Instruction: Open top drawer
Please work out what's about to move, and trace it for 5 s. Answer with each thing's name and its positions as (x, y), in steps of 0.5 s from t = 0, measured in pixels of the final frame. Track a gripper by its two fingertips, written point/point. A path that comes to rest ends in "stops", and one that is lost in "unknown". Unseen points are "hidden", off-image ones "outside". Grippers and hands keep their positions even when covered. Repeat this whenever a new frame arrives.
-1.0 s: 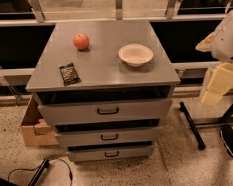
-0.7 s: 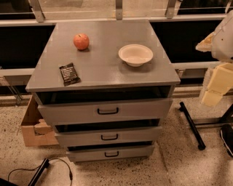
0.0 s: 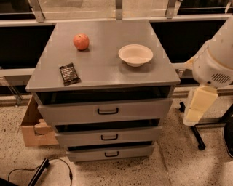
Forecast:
gray top drawer with black handle: (105, 105) (105, 105) (105, 105) (105, 105) (105, 105) (105, 105) (105, 105) (106, 110) (106, 114) stops
white robot gripper with yellow fingers: (189, 124)/(184, 65) (172, 135)/(168, 81) (160, 140)/(156, 90) (155, 139)/(150, 92) (151, 136)/(145, 93) (150, 134)/(144, 95) (149, 130)/(144, 96) (151, 127)/(147, 100) (154, 123)/(150, 105) (157, 136)/(150, 97) (157, 138)/(149, 98)

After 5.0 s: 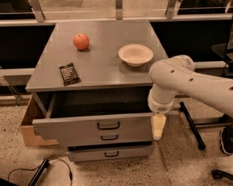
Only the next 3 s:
gray top drawer with black handle: (106, 113) (106, 115) (106, 122) (107, 131) (107, 138) stops
white robot gripper with yellow fingers: (157, 138)/(149, 98) (155, 146)/(149, 110) (154, 148)/(151, 124) (155, 155)/(150, 122) (157, 165)/(150, 118) (161, 167)/(153, 114) (166, 161)/(158, 107)

